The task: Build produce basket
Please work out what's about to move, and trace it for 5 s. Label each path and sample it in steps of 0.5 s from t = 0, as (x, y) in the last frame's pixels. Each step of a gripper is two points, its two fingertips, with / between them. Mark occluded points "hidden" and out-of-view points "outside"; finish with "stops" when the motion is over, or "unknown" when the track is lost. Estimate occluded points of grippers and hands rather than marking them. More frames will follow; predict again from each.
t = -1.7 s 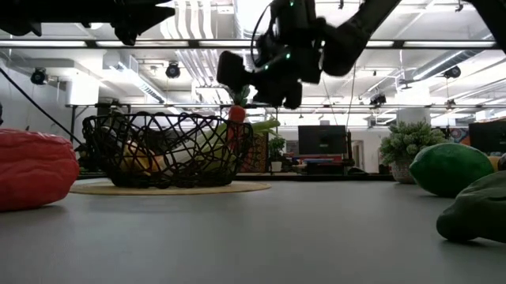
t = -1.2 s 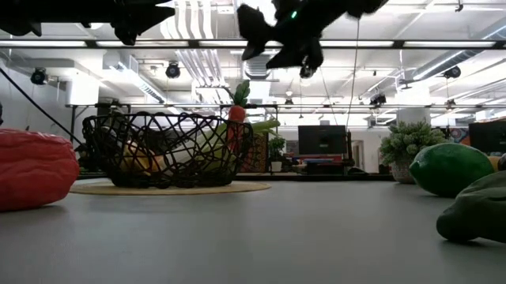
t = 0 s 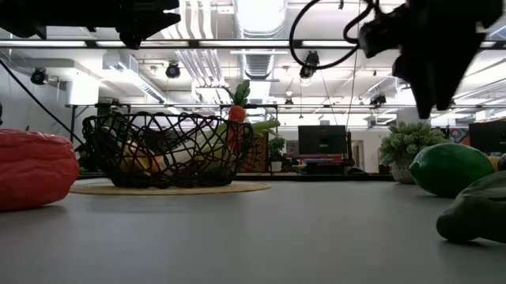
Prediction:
green lime: (451, 170) (450, 170) (448, 170) (406, 140) (354, 104) (318, 71) (288, 47) (267, 50) (267, 52) (266, 55) (266, 55)
robot's left gripper: (179, 18)/(178, 6) (180, 18)/(179, 6) (180, 18)/(179, 6) (180, 18)/(179, 6) (180, 18)/(179, 5) (182, 5)/outside (205, 1)/outside outside (255, 20)/outside (267, 41)/(273, 16) (265, 53)/(272, 32)
robot's right gripper: (440, 110)/(424, 118) (475, 141)/(444, 140) (472, 163)/(443, 158) (460, 163)/(442, 159) (379, 110)/(376, 113) (311, 36)/(313, 49) (293, 44)/(297, 59) (274, 45)/(281, 59) (273, 46)/(280, 60) (273, 49)/(280, 63) (273, 51)/(280, 65)

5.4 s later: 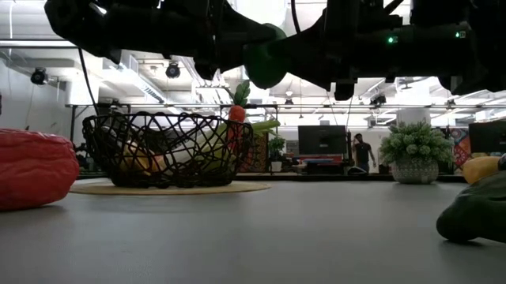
green lime: (266, 56) (266, 54) (247, 39) (204, 78) (193, 114) (191, 132) (191, 143) (192, 155) (192, 162) stops
robot's left gripper: (266, 51)/(271, 36) (266, 48)/(270, 34) (245, 35)/(250, 20) (203, 74)/(214, 68) (189, 111)/(202, 107) (189, 127)/(203, 125) (189, 127)/(203, 125) (187, 128)/(205, 125) (190, 119)/(207, 115) (195, 64)/(202, 48) (191, 43)/(195, 26)
robot's right gripper: (273, 52)/(280, 65) (271, 31)/(281, 57) (278, 13)/(287, 43) (283, 32)/(295, 57) (283, 34)/(295, 59) (283, 35)/(295, 60) (283, 35)/(295, 60) (283, 35)/(295, 60) (283, 35)/(295, 61) (286, 25)/(297, 56) (290, 35)/(303, 71)

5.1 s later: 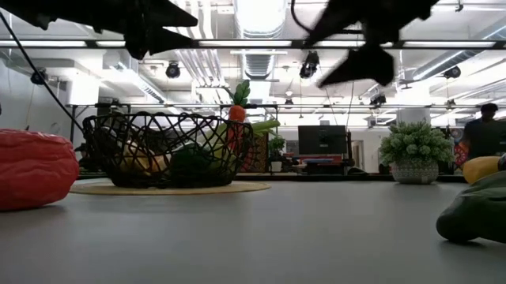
dark mangosteen with green cap: (504, 166) (504, 166) (504, 166) (504, 166) (494, 164) (482, 161) (402, 111) (304, 50) (286, 44) (279, 36) (277, 27)
robot's left gripper: (191, 41)/(196, 24) (192, 35)/(195, 21) (190, 30)/(194, 18) (190, 30)/(194, 19) (190, 31)/(194, 19) (190, 31)/(194, 19) (194, 29)/(195, 15) outside outside (266, 18)/(256, 1) (263, 16)/(257, 0)
robot's right gripper: (302, 49)/(317, 83) (420, 117)/(452, 124) (494, 135)/outside outside outside (498, 170)/outside (354, 120)/(372, 135) (297, 35)/(304, 66) (286, 28)/(289, 65) (275, 19)/(277, 58) (277, 2)/(275, 44)

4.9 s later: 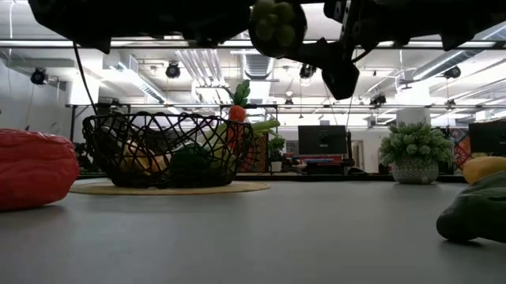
dark mangosteen with green cap: (277, 29) (274, 21) (273, 22) (267, 16) (262, 6) hidden hidden hidden (261, 0) (265, 0) (280, 1)
robot's left gripper: (264, 14)/outside (265, 19)/(255, 3) (264, 15)/(258, 5) (256, 19)/outside (255, 22)/outside (252, 5)/outside outside outside outside (255, 0)/outside outside
robot's right gripper: (278, 5)/(276, 47) outside/(272, 39) outside/(270, 44) outside/(278, 27) outside outside outside outside outside outside outside

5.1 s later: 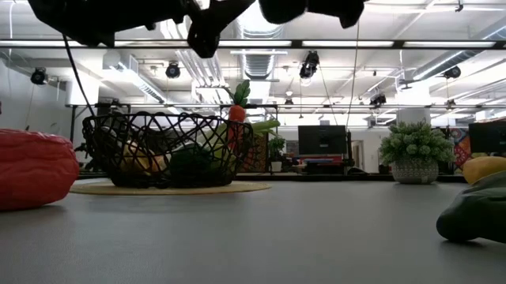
dark mangosteen with green cap: (283, 2) (283, 3) (282, 5) (283, 6) (254, 31) (205, 73) (157, 116) (138, 135) (139, 138) stops
robot's left gripper: outside (262, 20)/outside (272, 4)/outside (271, 9)/outside (260, 39)/(262, 20) (168, 94)/(181, 90) (138, 126)/(154, 124) (135, 137)/(154, 137) (137, 136)/(158, 134) (140, 132)/(160, 129) (159, 106)/(175, 100)
robot's right gripper: outside/(288, 3) outside/(288, 9) outside/(288, 12) outside/(288, 13) outside/(296, 7) outside/(306, 9) outside/(306, 17) outside/(307, 18) outside/(307, 19) outside/(307, 19) outside/(311, 29)

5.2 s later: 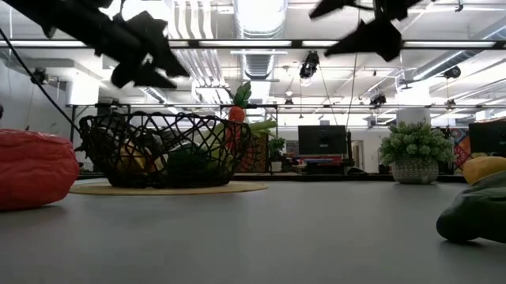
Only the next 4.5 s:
yellow potato: (489, 172) (489, 172) (489, 172) (489, 172) (489, 172) (489, 172) (482, 172) (416, 159) (313, 110) (230, 62)
robot's left gripper: (175, 87)/(187, 77) (194, 43)/(199, 25) (194, 43)/(199, 26) (194, 44)/(199, 27) (194, 44)/(199, 28) (194, 43)/(199, 28) (194, 43)/(199, 28) (194, 43)/(199, 27) (198, 31)/(197, 9) (213, 19)/outside
robot's right gripper: (310, 17)/(322, 50) (350, 111)/(374, 123) (427, 144)/(454, 136) (443, 151)/(471, 140) (464, 170)/(488, 152) (477, 180)/(495, 160) (476, 179)/(487, 167) (425, 163)/(436, 157) (287, 97)/(290, 110) (229, 55)/(231, 67)

